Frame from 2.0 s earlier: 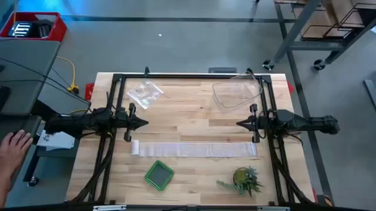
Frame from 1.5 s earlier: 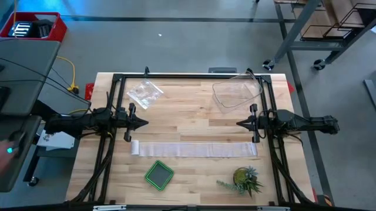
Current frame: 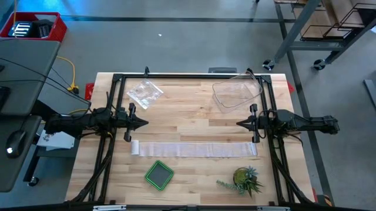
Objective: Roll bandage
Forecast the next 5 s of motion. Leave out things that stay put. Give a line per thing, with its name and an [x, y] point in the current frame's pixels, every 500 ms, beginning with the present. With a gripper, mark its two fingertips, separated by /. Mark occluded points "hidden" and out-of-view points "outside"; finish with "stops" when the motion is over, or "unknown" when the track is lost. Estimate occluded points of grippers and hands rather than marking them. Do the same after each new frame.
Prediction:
robot's left gripper: [148, 123]/[148, 123] [135, 93]/[135, 93] [166, 93]/[166, 93] [184, 98]/[184, 98] [168, 90]/[168, 90] [153, 115]/[153, 115] [139, 137]/[139, 137] [125, 142]/[125, 142] [126, 146]/[126, 146] [127, 146]/[127, 146] [130, 149]/[130, 149]
robot's right gripper: [236, 124]/[236, 124] [236, 124]/[236, 124] [235, 122]/[235, 122] [237, 115]/[237, 115] [293, 99]/[293, 99] [248, 87]/[248, 87] [226, 98]/[226, 98] [199, 127]/[199, 127] [176, 143]/[176, 143] [169, 151]/[169, 151] [170, 148]/[170, 148]

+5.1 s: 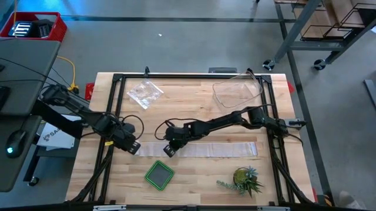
robot's left gripper: [130, 149]/[130, 149] [128, 148]/[128, 148] [128, 148]/[128, 148] [132, 149]/[132, 149] [133, 150]/[133, 150] [136, 144]/[136, 144] [141, 148]/[141, 148] [138, 151]/[138, 151] [138, 150]/[138, 150] [130, 147]/[130, 147] [133, 148]/[133, 148]
robot's right gripper: [170, 148]/[170, 148] [173, 146]/[173, 146] [173, 146]/[173, 146] [173, 146]/[173, 146] [173, 146]/[173, 146] [162, 145]/[162, 145] [160, 149]/[160, 149] [163, 149]/[163, 149] [158, 154]/[158, 154] [160, 156]/[160, 156] [167, 155]/[167, 155]

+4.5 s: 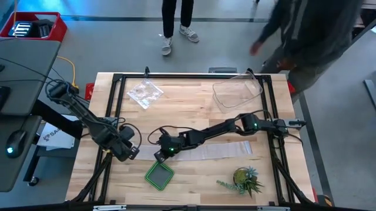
robot's left gripper: [130, 147]/[130, 147] [133, 148]/[133, 148] [121, 149]/[121, 149] [121, 150]/[121, 150] [125, 152]/[125, 152] [128, 154]/[128, 154] [128, 153]/[128, 153] [126, 149]/[126, 149] [126, 149]/[126, 149] [126, 153]/[126, 153] [128, 153]/[128, 153]
robot's right gripper: [160, 156]/[160, 156] [167, 155]/[167, 155] [168, 153]/[168, 153] [168, 151]/[168, 151] [169, 151]/[169, 151] [170, 151]/[170, 151] [168, 150]/[168, 150] [156, 151]/[156, 151] [154, 148]/[154, 148] [165, 139]/[165, 139] [187, 128]/[187, 128]

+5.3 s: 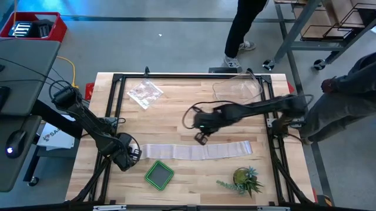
white bandage: [190, 152] [192, 151] [194, 151] [194, 151] [196, 150] [201, 149] [203, 149] [207, 149] stops
robot's left gripper: [129, 153]/[129, 153] [132, 157]/[132, 157] [137, 153]/[137, 153] [138, 152]/[138, 152] [137, 153]/[137, 153] [139, 152]/[139, 152] [139, 152]/[139, 152] [139, 152]/[139, 152] [140, 151]/[140, 151] [141, 150]/[141, 150] [143, 150]/[143, 150]
robot's right gripper: [203, 131]/[203, 131] [213, 129]/[213, 129] [212, 136]/[212, 136] [189, 152]/[189, 152] [194, 153]/[194, 153] [204, 151]/[204, 151] [209, 151]/[209, 151] [216, 153]/[216, 153] [213, 150]/[213, 150] [181, 152]/[181, 152] [171, 154]/[171, 154]

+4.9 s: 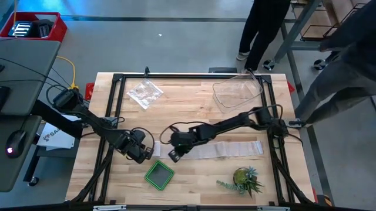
robot's left gripper: [143, 150]/[143, 150] [143, 150]/[143, 150] [143, 150]/[143, 150] [144, 150]/[144, 150] [149, 149]/[149, 149] [150, 148]/[150, 148] [154, 150]/[154, 150] [158, 150]/[158, 150] [159, 150]/[159, 150] [161, 149]/[161, 149] [162, 148]/[162, 148]
robot's right gripper: [174, 154]/[174, 154] [175, 153]/[175, 153] [177, 152]/[177, 152] [177, 151]/[177, 151] [176, 152]/[176, 152] [178, 151]/[178, 151] [178, 151]/[178, 151] [178, 151]/[178, 151] [178, 151]/[178, 151] [177, 149]/[177, 149] [183, 143]/[183, 143]

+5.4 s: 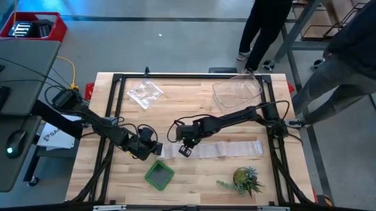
robot's right gripper: [186, 145]/[186, 145] [188, 151]/[188, 151] [185, 153]/[185, 153] [190, 151]/[190, 151] [191, 151]/[191, 151] [193, 150]/[193, 150] [193, 150]/[193, 150] [193, 150]/[193, 150] [185, 148]/[185, 148] [180, 151]/[180, 151] [178, 152]/[178, 152]

